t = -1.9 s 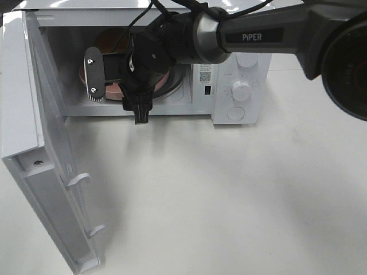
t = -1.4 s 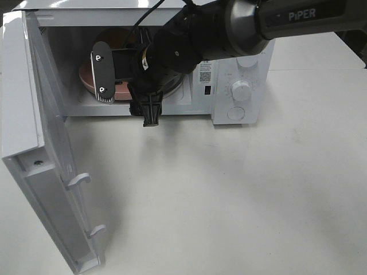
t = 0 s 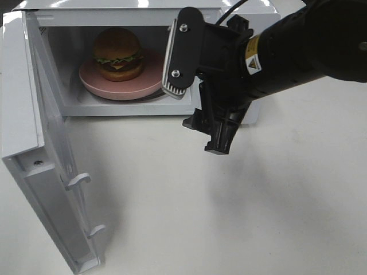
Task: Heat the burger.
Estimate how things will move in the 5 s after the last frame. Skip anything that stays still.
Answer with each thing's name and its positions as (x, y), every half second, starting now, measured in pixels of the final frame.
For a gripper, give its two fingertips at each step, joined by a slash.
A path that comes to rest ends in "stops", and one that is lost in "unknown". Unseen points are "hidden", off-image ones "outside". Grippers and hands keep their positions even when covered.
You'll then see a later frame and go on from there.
right gripper: (184, 123)/(193, 55) (233, 139)/(252, 61) (298, 157)/(326, 70) (337, 168)/(366, 77) outside outside outside outside outside outside outside

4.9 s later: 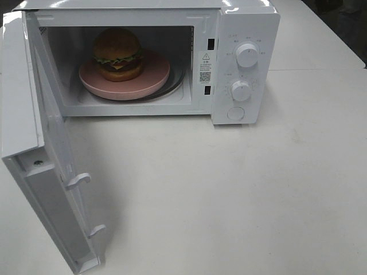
white microwave door: (46, 137) (46, 137) (46, 137) (46, 137) (46, 137) (46, 137) (46, 137) (46, 137) (62, 129) (91, 113) (111, 98)
left gripper: outside outside outside outside outside outside outside (1, 104)/(1, 111) (20, 97)/(22, 105) (58, 87)/(60, 94) (95, 78)/(98, 85)

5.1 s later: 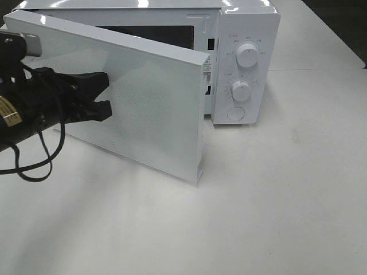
white microwave door: (116, 94) (121, 82) (122, 72) stops
left gripper: (106, 76)/(108, 82) (138, 61)/(141, 68) (166, 48)/(170, 52) (180, 43)/(184, 46) (166, 64)/(171, 67) (149, 98)/(153, 99) (111, 132)/(115, 133) (35, 114)/(38, 114) outside outside outside

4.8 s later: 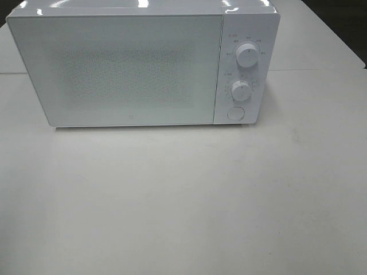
right gripper: outside outside outside outside outside outside outside (334, 74)/(336, 67) (303, 62)/(306, 55) (315, 85)/(321, 81) (283, 105)/(313, 104)

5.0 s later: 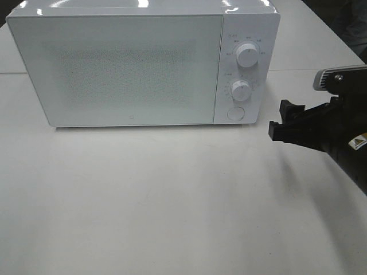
right gripper: (283, 105)/(313, 104) (241, 113)/(281, 112) (232, 111)/(272, 109) (232, 109)/(272, 108) (227, 100)/(263, 99) (223, 91)/(258, 91) (225, 89)/(255, 89) (231, 91)/(251, 91) (232, 87)/(250, 94) (238, 82)/(244, 100) (244, 82)/(237, 99)

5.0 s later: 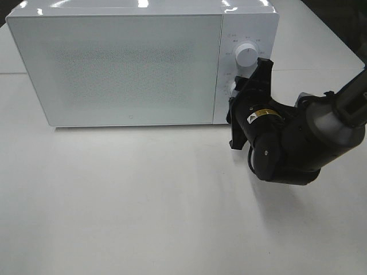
right gripper: (244, 82)/(237, 99) (244, 82)/(237, 99) (236, 81)/(237, 105) (229, 81)/(236, 111) (213, 100)/(235, 124) (225, 127)/(245, 132) (286, 133)/(303, 127) (360, 131)/(366, 129) outside outside outside

